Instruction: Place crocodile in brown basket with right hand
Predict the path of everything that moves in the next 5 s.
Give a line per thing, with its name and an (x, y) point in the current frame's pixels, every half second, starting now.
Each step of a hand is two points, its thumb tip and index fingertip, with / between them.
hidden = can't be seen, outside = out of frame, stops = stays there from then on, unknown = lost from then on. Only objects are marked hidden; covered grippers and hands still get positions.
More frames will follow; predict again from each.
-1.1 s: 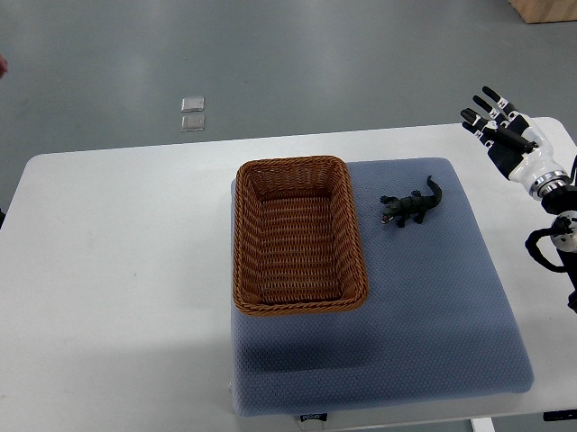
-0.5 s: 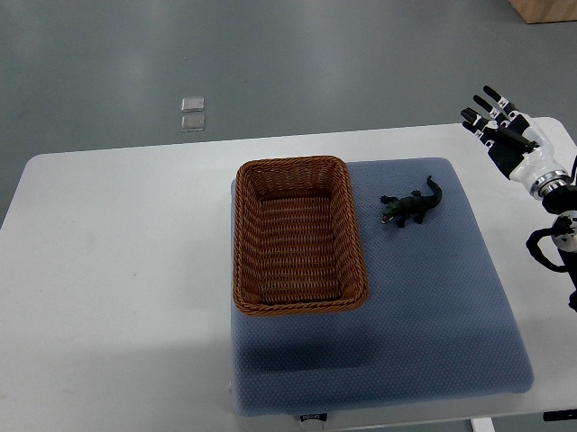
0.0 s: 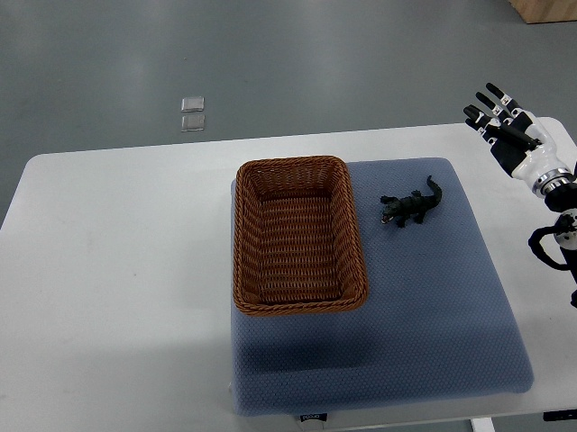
dark toy crocodile: (411, 204) (411, 204) (411, 204) (411, 204) (411, 204) (411, 204) (411, 205) (410, 205) (409, 205) (406, 204) (410, 193)
right robot hand: (466, 111)/(488, 85) (468, 107)/(490, 80) (469, 103)/(492, 76) (460, 125)/(478, 83) (446, 179)/(430, 123) (431, 204)/(397, 151) (429, 209)/(392, 165) (429, 212)/(394, 175) (429, 215)/(395, 186) (428, 217)/(398, 193) (433, 208)/(405, 183)

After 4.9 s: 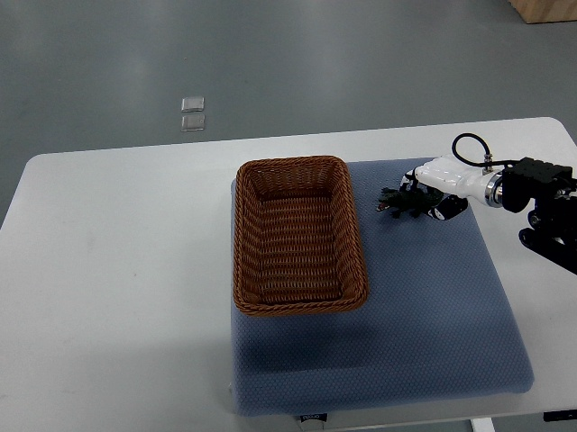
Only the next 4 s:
dark toy crocodile: (408, 199) (419, 169) (359, 132) (289, 182) (296, 213) (295, 230) stops
right robot hand: (430, 213)/(401, 190) (443, 186)/(420, 158) (384, 148)/(352, 118) (316, 192)/(278, 167) (322, 217)/(280, 185) (335, 205)/(288, 150) (364, 132)/(363, 60) (417, 106)/(436, 59) (432, 112)/(454, 76)

